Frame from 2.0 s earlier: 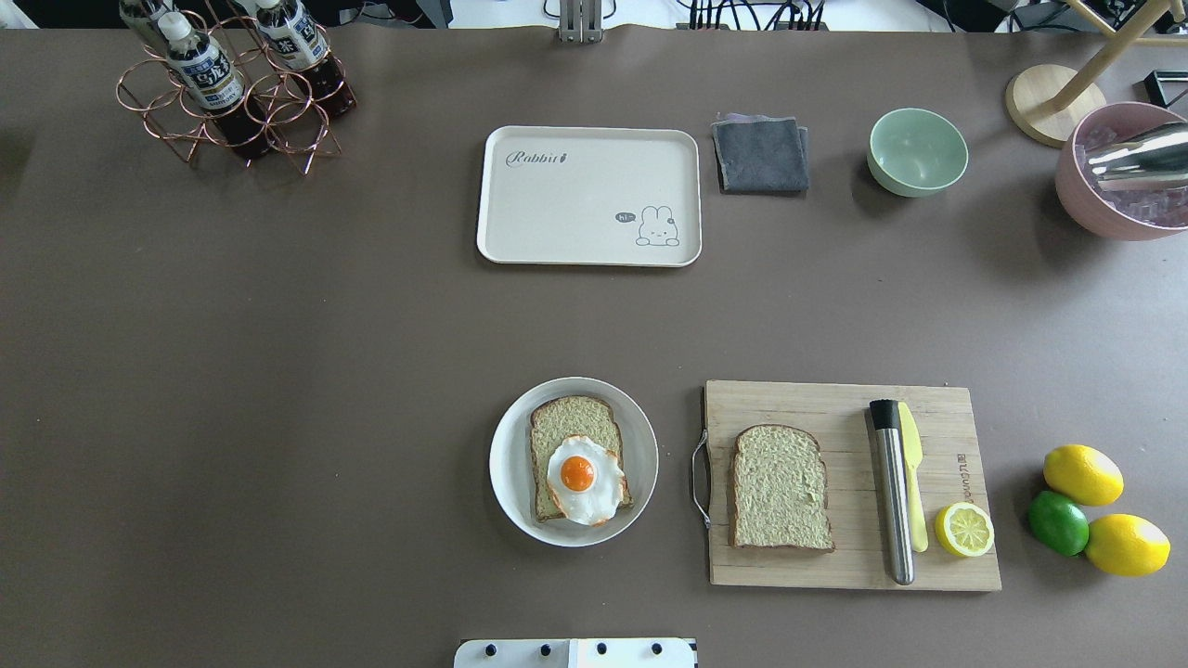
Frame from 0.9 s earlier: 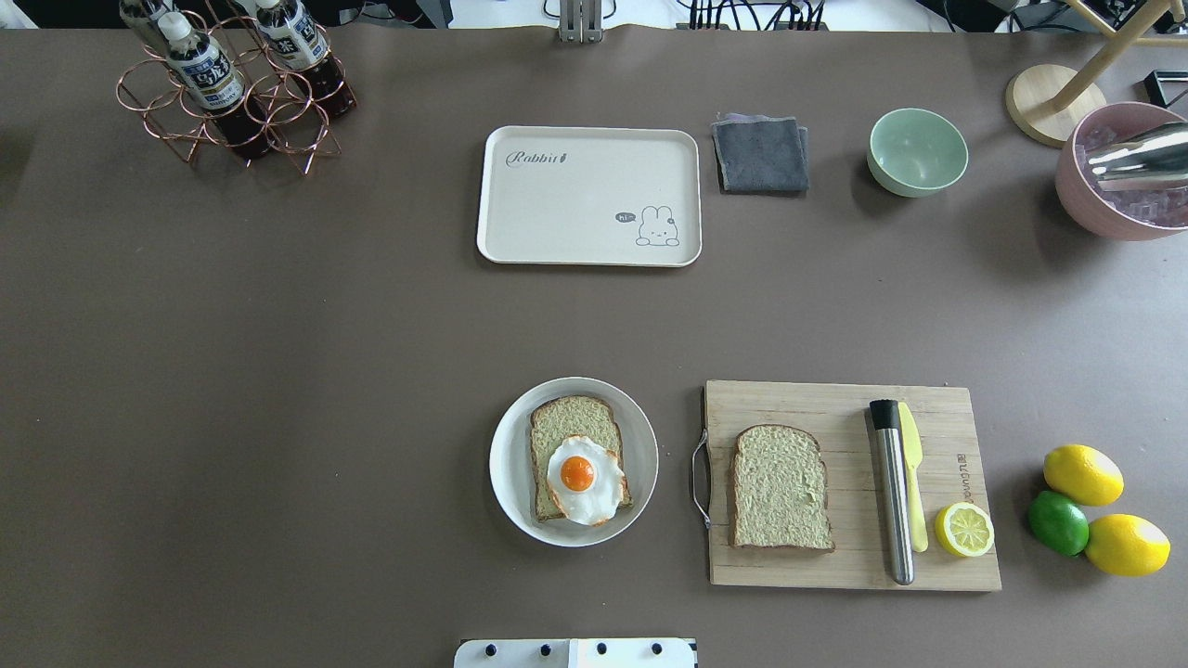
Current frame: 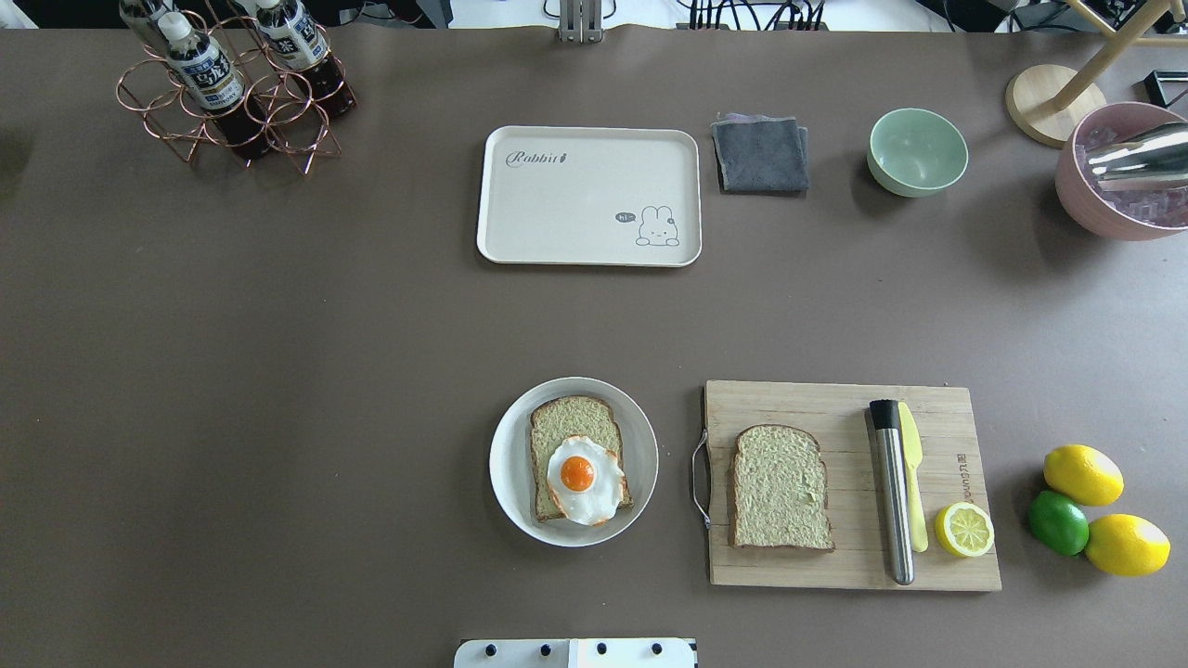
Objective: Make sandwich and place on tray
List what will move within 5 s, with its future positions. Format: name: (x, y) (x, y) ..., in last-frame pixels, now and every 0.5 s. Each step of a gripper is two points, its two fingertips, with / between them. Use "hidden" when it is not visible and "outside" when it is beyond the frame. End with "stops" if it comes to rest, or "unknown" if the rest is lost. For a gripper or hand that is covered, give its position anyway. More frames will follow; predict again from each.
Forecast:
robot's left gripper: outside outside outside outside outside outside outside outside outside outside/(17, 136) (25, 106)/(89, 122)

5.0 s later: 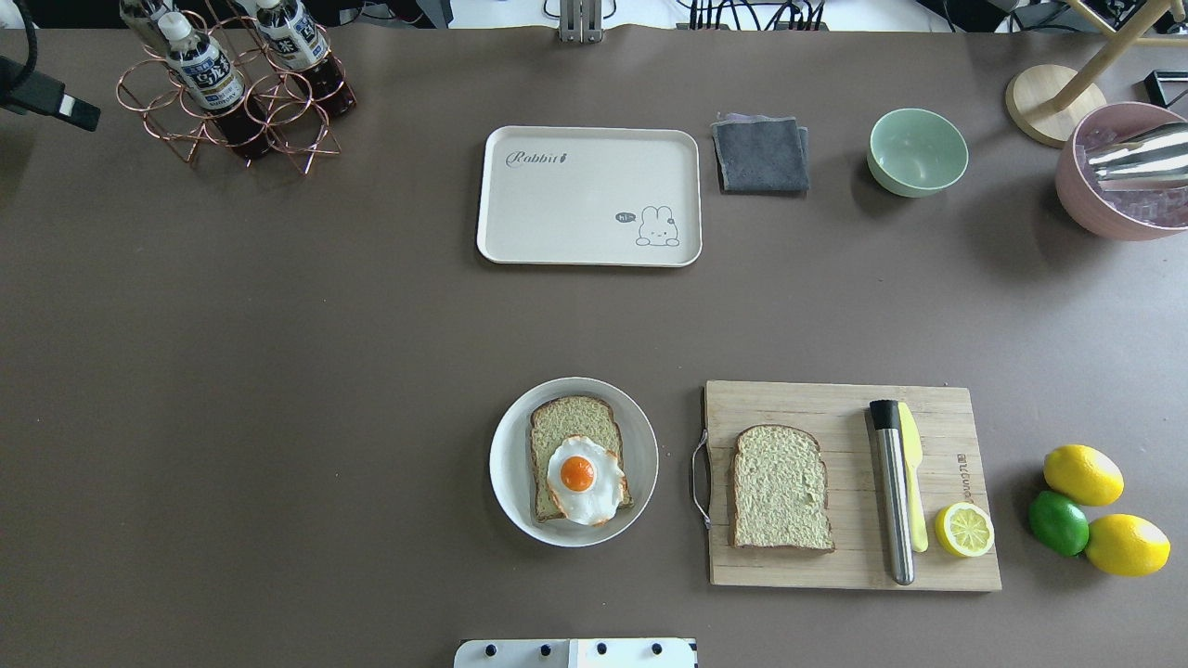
plain bread slice: (781, 488) (781, 488) (781, 488) (781, 488) (781, 488) (781, 488) (781, 488) (781, 488) (781, 488) (773, 489) (752, 481)
robot's left gripper: (30, 108)/(94, 122) (163, 157)/(229, 161) (259, 207)/(326, 201) (296, 231)/(363, 226) (313, 245)/(380, 244) stops
robot's right gripper: outside (1123, 192)/(1179, 193) (1032, 221)/(1090, 226) (918, 278)/(973, 286) (847, 333)/(904, 340) (792, 403)/(852, 405) (782, 452)/(842, 450) (784, 480)/(842, 478) (788, 491)/(839, 489) (802, 488)/(816, 488) (796, 480)/(802, 481)

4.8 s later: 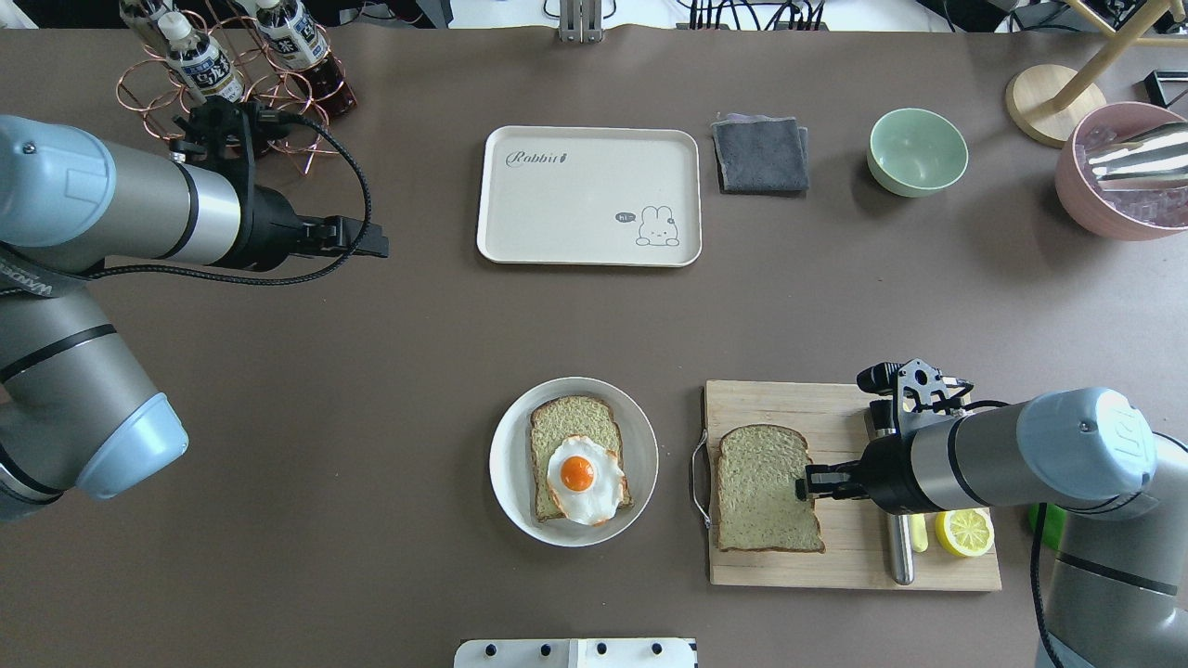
plain bread slice: (767, 490) (736, 471) (703, 455) (645, 459) (595, 463) (581, 465) (572, 468) stops
robot's left gripper: (317, 249)/(384, 248) (317, 250)/(384, 249) (316, 250)/(383, 250) (316, 251)/(383, 250) (317, 250)/(384, 250) (317, 250)/(384, 250) (319, 251)/(385, 250) (334, 265)/(400, 262) (389, 317)/(453, 308) (435, 383)/(498, 375) (465, 451)/(519, 446)
robot's right gripper: (799, 489)/(805, 489) (775, 466)/(780, 467) (696, 450)/(700, 450) (646, 464)/(650, 465) (622, 461)/(625, 461) (610, 469)/(614, 469) (600, 458)/(630, 463) (615, 410)/(674, 423) (678, 337)/(739, 360) (753, 297)/(814, 319) (783, 293)/(844, 313)

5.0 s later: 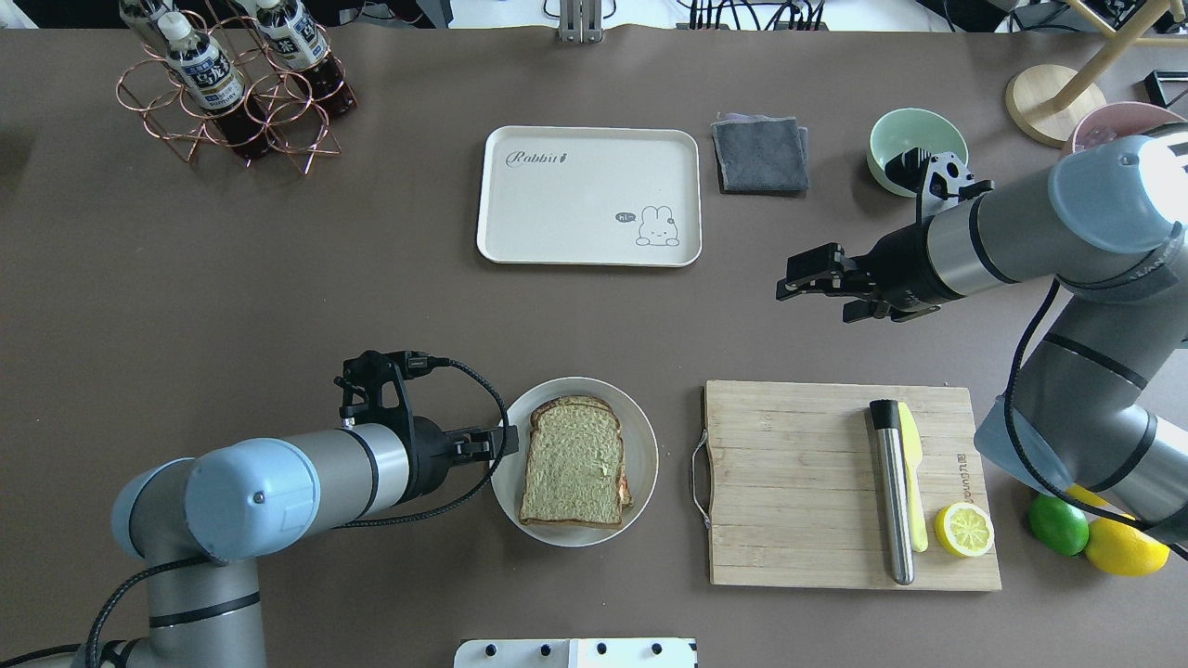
plain bread slice: (572, 466) (572, 466) (572, 466) (572, 468) (575, 475) (577, 481) (583, 476) (591, 439) (601, 365) (615, 281) (616, 209)
round white plate: (574, 462) (574, 462) (574, 462) (574, 463) (577, 467) (579, 471) (583, 464) (590, 431) (600, 363) (609, 284) (607, 211)
bread slice: (577, 458) (577, 458) (577, 458) (578, 459) (580, 462) (582, 465) (587, 459) (595, 427) (605, 363) (614, 287) (613, 215)
fried egg: (587, 481) (587, 481) (587, 481) (587, 481) (587, 484) (587, 488) (591, 481) (602, 447) (613, 410) hidden hidden
robot's left gripper: (467, 453)/(519, 448) (483, 472)/(517, 470) (482, 474)/(514, 471) (486, 473)/(510, 471) (498, 471)/(507, 470) (506, 465)/(509, 465) (505, 443)/(507, 443) (511, 418)/(513, 417) (543, 369)/(545, 367) (541, 299)/(543, 297) (543, 238)/(545, 235)

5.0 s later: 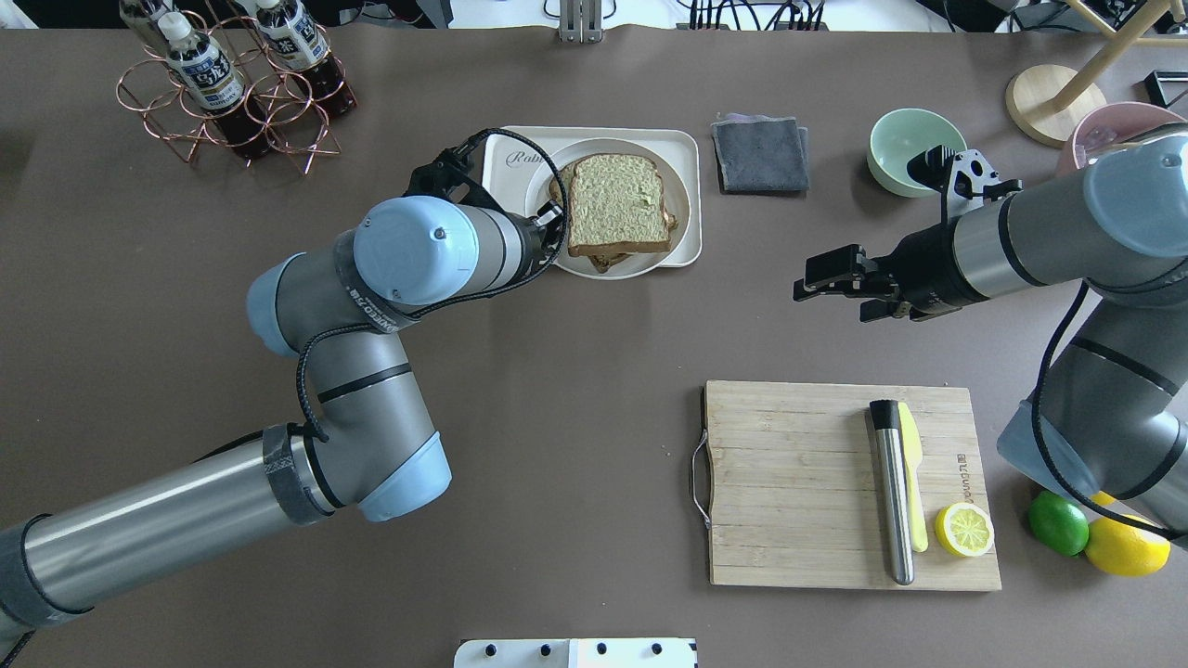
plain bread slice: (616, 206) (601, 175) (593, 174) (592, 186) stops
round white plate: (607, 208) (590, 177) (582, 176) (583, 187) stops
bread slice: (613, 212) (595, 181) (588, 180) (588, 191) stops
robot's left gripper: (543, 236)/(545, 234) (529, 215)/(531, 214) (527, 218)/(529, 216) (516, 236)/(542, 213) (464, 202)/(517, 166) (400, 181)/(461, 154) (336, 173)/(401, 149) (203, 166)/(270, 153) (40, 150)/(109, 154) outside outside
robot's right gripper: (796, 293)/(857, 312) (796, 290)/(857, 309) (797, 288)/(858, 307) (799, 283)/(861, 303) (805, 268)/(866, 288) (839, 225)/(900, 242) (889, 209)/(953, 223) (998, 225)/(1070, 222) (1151, 245)/outside outside outside

